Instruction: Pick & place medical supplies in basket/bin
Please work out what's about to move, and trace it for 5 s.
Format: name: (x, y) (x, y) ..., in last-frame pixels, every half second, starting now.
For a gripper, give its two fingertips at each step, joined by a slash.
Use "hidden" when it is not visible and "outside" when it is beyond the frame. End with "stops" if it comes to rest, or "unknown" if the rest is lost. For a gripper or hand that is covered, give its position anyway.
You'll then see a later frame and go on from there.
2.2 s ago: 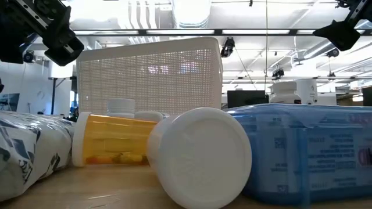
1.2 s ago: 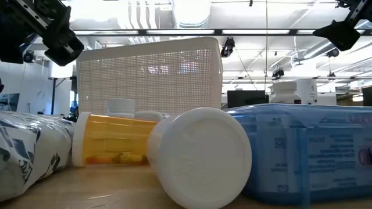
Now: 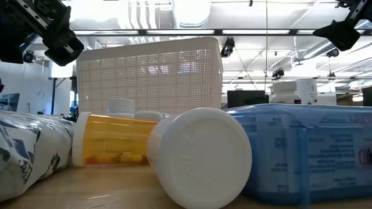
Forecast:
robot's left gripper: (67, 12)/outside (67, 12)/outside (67, 12)/outside (67, 12)/outside (69, 12)/outside (71, 16)/outside (71, 17)/outside (71, 17)/outside (108, 43)/(102, 14) (54, 71)/(63, 40) (38, 71)/(35, 56)
robot's right gripper: outside/(314, 33) outside/(314, 33) outside/(314, 33) outside/(314, 33) outside/(313, 31) outside/(312, 30) outside/(312, 29) outside/(307, 10) stops

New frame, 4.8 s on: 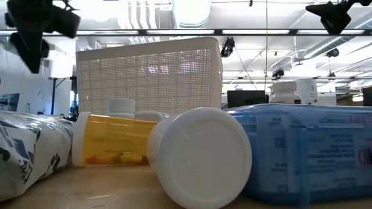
orange pill bottle: hidden hidden hidden hidden hidden hidden (38, 52) (131, 4) hidden hidden hidden
robot's left gripper: (39, 69)/(39, 52) (6, 82)/outside outside outside outside outside (51, 32)/(46, 21) (139, 30)/(143, 27) (134, 47)/(143, 38) (69, 20)/outside outside
robot's right gripper: outside/(306, 8) outside/(306, 8) outside/(306, 8) outside/(306, 8) outside/(309, 18) outside/(309, 20) outside/(305, 23) outside/(302, 16) outside/(300, 17) outside/(296, 24) outside/(296, 25)

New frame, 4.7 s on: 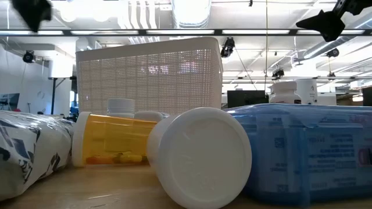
white bottle with dark red label: (285, 106) (285, 106) (285, 106) (285, 106) (285, 106) (285, 106) (285, 106) (285, 106) (284, 106) (256, 62) (228, 18)
robot's left gripper: (30, 31)/(26, 5) outside outside (40, 50)/(54, 20) (49, 50)/(64, 22) (61, 54)/(75, 31) stops
robot's right gripper: outside/(296, 24) outside/(296, 26) outside/(286, 26) outside outside (308, 51)/(319, 62) (294, 76)/(305, 84) (284, 94)/(290, 98) (276, 102)/(282, 105) (272, 91)/(277, 95) outside/(240, 5)

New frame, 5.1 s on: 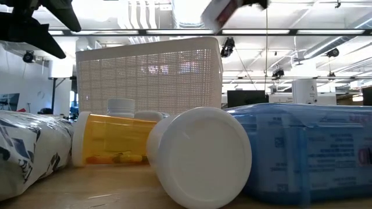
robot's left gripper: (63, 54)/(78, 30) (42, 54)/(57, 26) outside outside outside outside (124, 0)/outside (140, 40)/(148, 34) (124, 19)/(131, 4) (109, 33)/(113, 17) (112, 33)/(117, 16)
robot's right gripper: outside/(226, 12) (189, 31)/(197, 36) (197, 16)/(204, 24) (195, 28)/(202, 36) (194, 28)/(201, 36) (201, 8)/(210, 18) outside/(228, 1) (224, 13)/(232, 24) (274, 58)/(279, 74) (291, 68)/(325, 100) (289, 92)/(330, 127)

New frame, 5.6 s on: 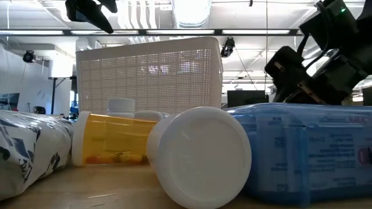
red and white box: hidden (234, 12) (213, 16) (192, 21) hidden hidden hidden hidden hidden hidden hidden
robot's left gripper: (113, 29)/(119, 12) (114, 29)/(119, 12) (115, 27)/(120, 9) (97, 29)/(103, 11) (49, 63)/(64, 46) (99, 87)/(87, 86) (132, 98)/(115, 105) (141, 136)/(122, 145) (113, 91)/(104, 90) (148, 26)/(151, 25) (151, 45)/(153, 44)
robot's right gripper: (268, 117)/(298, 145) (249, 63)/(250, 65) outside (189, 43)/(196, 49) (200, 17)/(209, 29) (244, 25)/(247, 34) (254, 23)/(262, 36) (253, 23)/(261, 36) (303, 20)/(303, 41) outside/(371, 64) outside

